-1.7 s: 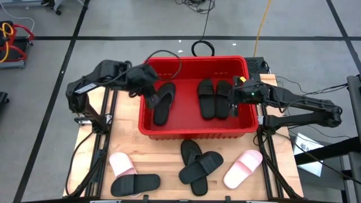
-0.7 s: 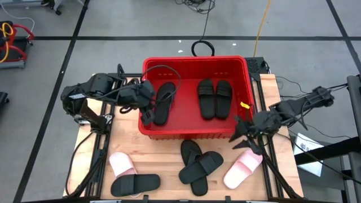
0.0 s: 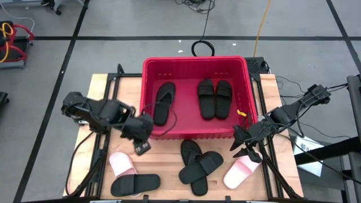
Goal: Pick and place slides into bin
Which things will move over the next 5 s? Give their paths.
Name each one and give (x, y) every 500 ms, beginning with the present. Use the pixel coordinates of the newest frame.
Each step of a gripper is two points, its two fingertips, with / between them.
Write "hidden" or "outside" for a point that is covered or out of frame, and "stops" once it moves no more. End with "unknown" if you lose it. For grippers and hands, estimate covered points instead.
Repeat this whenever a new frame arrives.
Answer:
black slide sandal: (135, 185) (135, 185) (135, 185) (135, 185) (135, 185) (140, 183) (144, 180) (147, 176) (147, 167) (139, 151) (137, 148)
pink slide sandal: (125, 174) (125, 174) (125, 174) (125, 174) (125, 174) (126, 176) (126, 178) (126, 181) (126, 179) (125, 168) (124, 166)
robot's left gripper: (142, 139)/(144, 144) (125, 169)/(128, 173) (123, 188)/(127, 191) (116, 187)/(119, 191) (119, 185)/(122, 188) (124, 189)/(127, 192) (130, 185)/(133, 187) (139, 175)/(141, 177) (136, 167)/(137, 167) (127, 147)/(127, 147) (127, 146)/(129, 147)
robot's right gripper: (234, 158)/(231, 152) (234, 158)/(231, 152) (236, 160)/(232, 154) (234, 161)/(230, 155) (233, 160)/(229, 154) (232, 159)/(228, 153) (231, 157)/(227, 151) (229, 155)/(226, 149) stops

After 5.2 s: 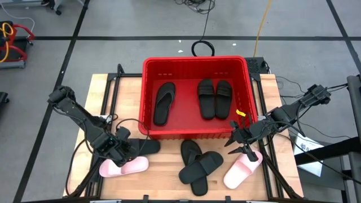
black slide sandal: (201, 167) (201, 167) (201, 167) (201, 167) (199, 168) (198, 169) (198, 169) (209, 167) (227, 172) stops
robot's left gripper: (126, 146)/(129, 147) (123, 146)/(128, 149) (127, 142)/(131, 145) (131, 144)/(135, 147) (132, 145)/(136, 148) stops
robot's right gripper: (228, 154)/(225, 148) (229, 155)/(226, 149) (229, 172)/(225, 167) (222, 171)/(220, 166) (215, 171)/(213, 167) (211, 173)/(209, 169) (210, 170)/(210, 170) (225, 172)/(225, 172) (243, 169)/(243, 169) (243, 170)/(242, 168) (241, 175)/(238, 171)

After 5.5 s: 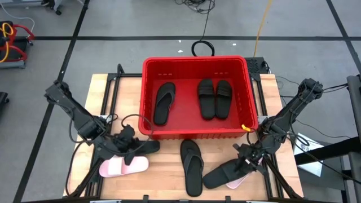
robot's left gripper: (145, 148)/(146, 153) (164, 158)/(165, 164) (176, 167)/(177, 173) (181, 163)/(183, 169) (184, 159)/(185, 164) (184, 158)/(186, 163) (185, 160)/(186, 165) (185, 158)/(186, 163) (188, 161)/(189, 166) (189, 165)/(189, 169) (188, 168)/(188, 168)
robot's right gripper: (238, 176)/(235, 173) (236, 175)/(235, 173) (236, 175)/(235, 173) (236, 175)/(235, 173) (236, 175)/(235, 173) (236, 174)/(235, 173) (236, 174)/(235, 173) (235, 174)/(234, 172) (232, 170)/(230, 168) stops

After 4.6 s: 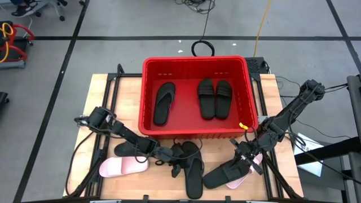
black flip-flop: (192, 170) (192, 171) (193, 167) (193, 158) (192, 129) (185, 97) (183, 83) (187, 88) (187, 96) (188, 98) (187, 104)
robot's left gripper: (189, 165)/(189, 168) (188, 169)/(188, 169) (190, 169)/(190, 169) (193, 163)/(193, 163) (193, 132)/(193, 132) (190, 99)/(190, 99) (181, 86)/(181, 86) (186, 87)/(186, 87) (186, 98)/(186, 98) stops
robot's right gripper: (232, 170)/(230, 168) (232, 170)/(230, 168) (232, 171)/(231, 169) (234, 169)/(232, 167) (232, 150)/(231, 148) (236, 120)/(237, 117) (233, 100)/(234, 98) (233, 91)/(235, 89) (237, 86)/(239, 85) stops

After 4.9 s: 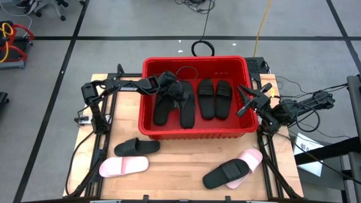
robot's left gripper: (184, 100)/(184, 100) (184, 100)/(184, 100) (184, 98)/(184, 99) (184, 96)/(184, 99) (180, 95)/(181, 99) (178, 96)/(179, 100) (178, 90)/(179, 94) (167, 100)/(168, 105) (167, 115)/(168, 120) (164, 122)/(165, 127) (163, 124)/(164, 130)
robot's right gripper: (237, 86)/(239, 85) (237, 87)/(239, 85) (237, 87)/(239, 85) (237, 87)/(239, 85) (237, 87)/(239, 85) (237, 87)/(239, 85) (238, 94)/(239, 93) (237, 133)/(237, 131) (255, 170)/(255, 170) (247, 179)/(247, 179) (240, 179)/(240, 179)

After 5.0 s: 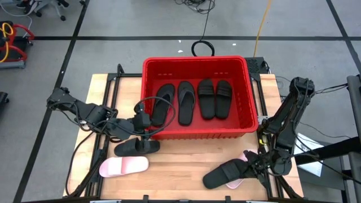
black slide sandal: (226, 174) (226, 174) (226, 174) (223, 175) (222, 175) (222, 176) (222, 176) (221, 178) (223, 180) (221, 181) (219, 181)
robot's right gripper: (240, 179)/(240, 179) (242, 177)/(242, 176) (242, 177)/(241, 172) (236, 175)/(236, 172) (235, 173)/(234, 170) (234, 174)/(234, 172) (232, 173)/(232, 173) (232, 175)/(232, 175) (234, 180)/(234, 180) (236, 183)/(236, 183) (235, 180)/(235, 180)

